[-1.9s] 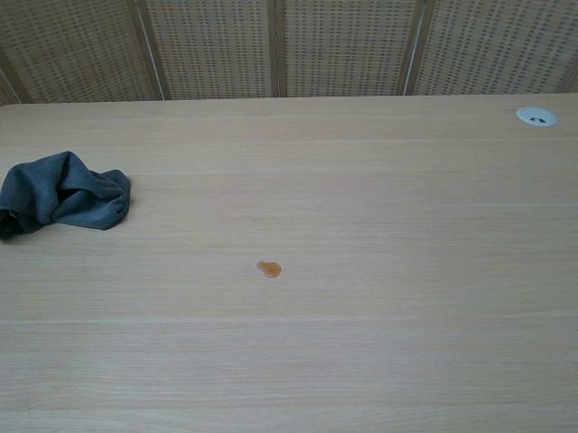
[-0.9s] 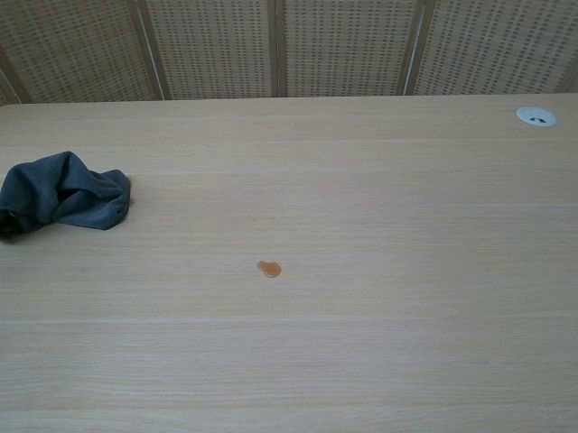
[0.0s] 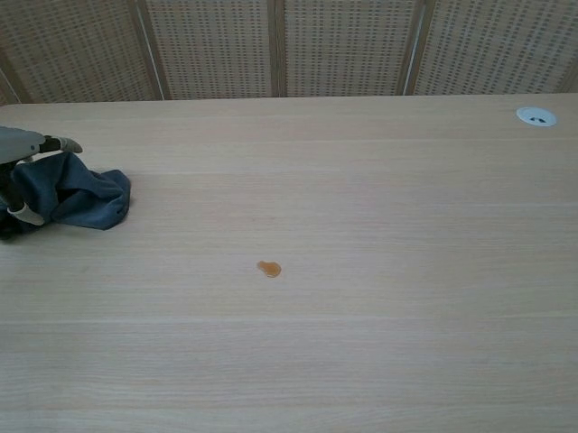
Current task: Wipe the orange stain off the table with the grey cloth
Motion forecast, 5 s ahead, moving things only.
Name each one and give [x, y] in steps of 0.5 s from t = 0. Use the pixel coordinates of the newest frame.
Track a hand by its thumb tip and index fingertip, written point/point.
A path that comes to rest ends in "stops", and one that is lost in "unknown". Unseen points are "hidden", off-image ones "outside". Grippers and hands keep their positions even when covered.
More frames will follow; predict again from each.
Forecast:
grey cloth: [64, 195] [56, 206] [61, 202] [121, 184] [207, 207] [266, 242] [294, 270] [247, 273] [212, 266] [257, 255] [287, 255]
five-fingered robot hand: [42, 222]/[80, 150] [33, 226]/[49, 182] [45, 207]/[58, 166] [81, 175]/[97, 130] [161, 181]/[184, 141] [232, 212]/[260, 184] [263, 241]/[294, 222] [184, 254]/[214, 235] [151, 247]/[181, 226] [224, 232]/[250, 205] [262, 233]/[285, 205]

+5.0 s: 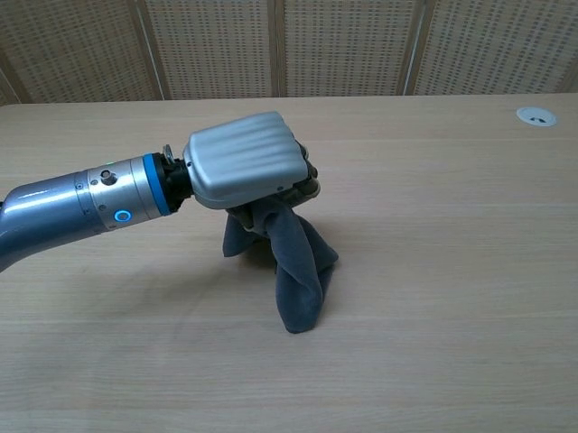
grey cloth: [287, 255] [240, 249] [190, 224] [255, 220] [321, 213] [305, 250] [207, 244] [131, 186] [65, 154] [69, 206] [77, 235]
five-fingered robot hand: [262, 233]/[285, 205] [194, 227]/[215, 198] [156, 199]/[175, 172] [239, 198]/[254, 169] [300, 192]/[313, 158] [266, 230]/[284, 200] [155, 229]/[172, 197] [87, 166]/[102, 130] [32, 136]/[41, 96] [7, 155]/[43, 97] outside

